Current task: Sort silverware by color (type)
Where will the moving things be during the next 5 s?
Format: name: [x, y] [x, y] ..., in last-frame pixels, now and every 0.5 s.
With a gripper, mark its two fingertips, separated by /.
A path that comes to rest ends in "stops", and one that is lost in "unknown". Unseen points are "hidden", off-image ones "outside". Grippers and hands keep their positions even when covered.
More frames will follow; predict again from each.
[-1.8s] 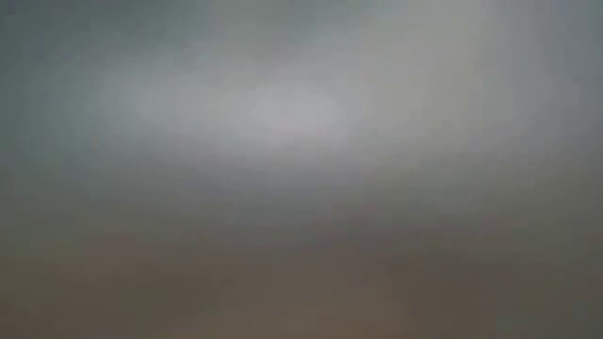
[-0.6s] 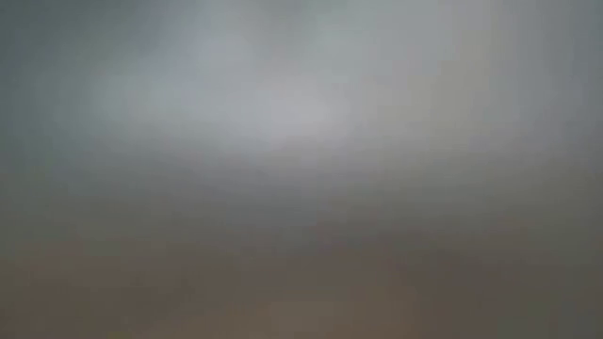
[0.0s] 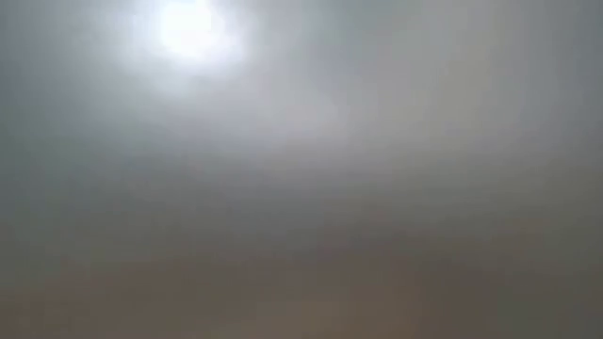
robot's left gripper: outside outside outside outside outside outside outside outside outside outside [18, 56]/[3, 55]
robot's right gripper: [312, 68]/[315, 64] [329, 85]/[332, 82] [320, 111]/[323, 109] [318, 124]/[321, 120] [316, 133]/[320, 131] [310, 178]/[315, 177] [303, 203]/[308, 202] [293, 199]/[299, 200] [293, 214]/[299, 215] [298, 223]/[299, 223] [297, 180]/[298, 180]

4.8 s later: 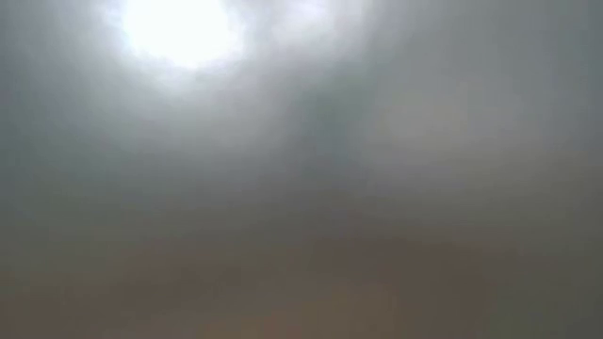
robot's left gripper: outside [108, 61]/[105, 64] [195, 49]/[197, 55] [224, 111]/[226, 108] [242, 54]/[245, 46] [244, 41]/[250, 24] [243, 32]/[252, 20] [252, 23]/[252, 22] [247, 25]/[247, 25] outside outside
robot's right gripper: [300, 214]/[300, 214] [300, 121]/[300, 121] [315, 100]/[315, 100] [320, 107]/[320, 108] [298, 90]/[298, 90] [279, 64]/[279, 64] [271, 49]/[271, 49] [270, 48]/[270, 48] [280, 71]/[287, 71] [326, 112]/[332, 111] [323, 111]/[328, 110]

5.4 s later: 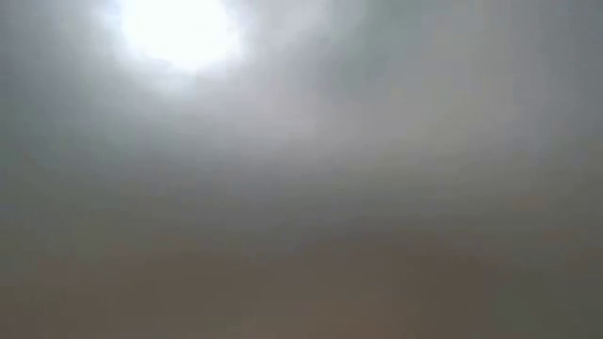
robot's right gripper: [318, 108]/[324, 108] [317, 108]/[323, 107] [314, 106]/[320, 106] [315, 107]/[321, 107] [316, 108]/[322, 108] [332, 145]/[336, 147] [325, 190]/[328, 191] [297, 216]/[299, 217] [295, 229]/[298, 230] [304, 230]/[305, 230] [305, 228]/[305, 228]

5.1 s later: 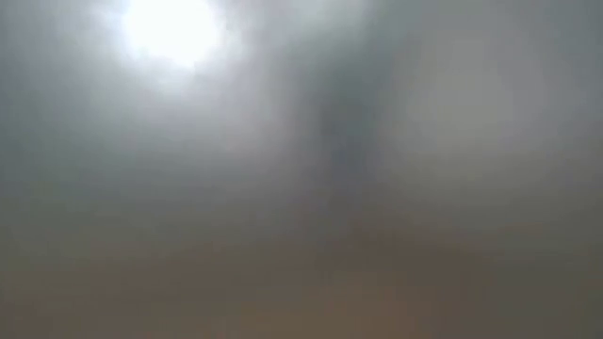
robot's right gripper: [308, 224]/[308, 224] [281, 128]/[281, 128] [233, 49]/[233, 49] [218, 17]/[219, 17] [217, 13]/[217, 13] [216, 8]/[216, 8] [230, 25]/[233, 25] [273, 63]/[278, 64] [294, 82]/[298, 82] [296, 85]/[299, 84] [300, 97]/[302, 95]

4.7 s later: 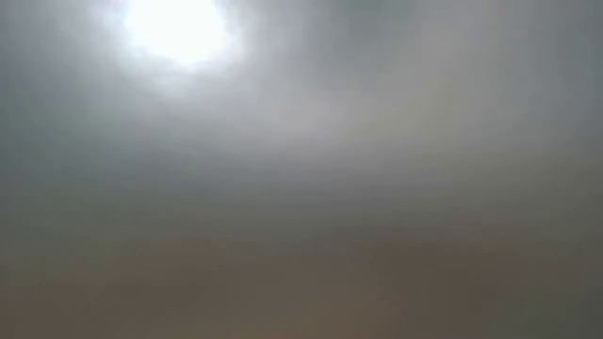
robot's left gripper: outside outside outside outside outside outside outside outside outside [90, 78]/[60, 72] [92, 109]/[60, 105]
robot's right gripper: [298, 92]/[301, 90] [299, 98]/[302, 96] [296, 96]/[299, 95] [296, 99]/[299, 97] [295, 99]/[299, 98] [295, 99]/[299, 98] [295, 99]/[298, 97] [295, 99]/[298, 97] [308, 106]/[311, 104] [337, 145]/[336, 148] [316, 182]/[312, 186]

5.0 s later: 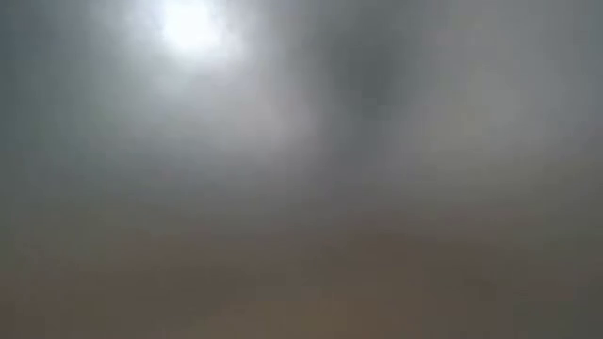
robot's left gripper: [92, 109]/[60, 105] [86, 107]/[52, 102] [75, 107]/[39, 101] [76, 105]/[40, 98] [115, 91]/[90, 89] [170, 30]/[171, 29] [174, 34]/[176, 22] [192, 24]/[197, 14] [198, 26]/[204, 18] [210, 10]/[216, 1] [212, 10]/[216, 4]
robot's right gripper: [316, 182]/[312, 186] [314, 216]/[310, 218] [310, 234]/[307, 234] [311, 220]/[311, 220] [303, 131]/[303, 132] [303, 101]/[303, 101] [274, 83]/[274, 83] [254, 74]/[254, 74] [248, 64]/[249, 64] [248, 63]/[248, 63] [246, 58]/[246, 58]

